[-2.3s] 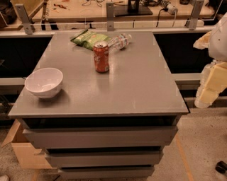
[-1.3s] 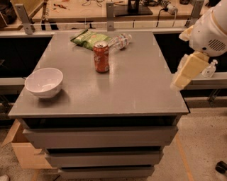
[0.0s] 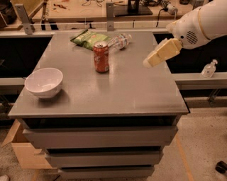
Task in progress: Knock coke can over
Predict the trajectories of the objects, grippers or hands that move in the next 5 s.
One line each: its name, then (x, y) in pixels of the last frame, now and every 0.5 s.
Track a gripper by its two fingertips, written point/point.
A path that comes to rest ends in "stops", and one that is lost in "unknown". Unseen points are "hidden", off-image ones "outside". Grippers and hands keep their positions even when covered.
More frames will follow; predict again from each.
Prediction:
red coke can: (101, 57) (101, 57) (101, 57) (101, 57) (101, 57) (101, 57) (101, 57) (103, 56) (108, 56) (115, 57) (121, 57)
robot gripper: (145, 65)/(149, 57) (135, 65)/(139, 57) (122, 65)/(126, 57) (106, 66)/(111, 57) (93, 64)/(98, 55) (87, 60)/(92, 52) (85, 57)/(90, 49) (90, 53)/(94, 47) (97, 52)/(100, 47) (104, 52)/(106, 48) (111, 54)/(112, 49)

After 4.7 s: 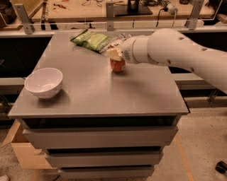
red coke can: (117, 58) (123, 57) (125, 57) (122, 60) (118, 63) (113, 65) (109, 66) (109, 66) (108, 68) (108, 70) (107, 71)
robot gripper: (107, 52)/(109, 48) (113, 55)/(114, 50) (115, 57)/(116, 52) (113, 62)/(114, 56) (109, 66)/(111, 60) (106, 70)/(107, 63) (102, 73)/(104, 66) (102, 74)/(103, 66) (101, 77)/(103, 65) (101, 80)/(104, 63) (105, 82)/(107, 64)

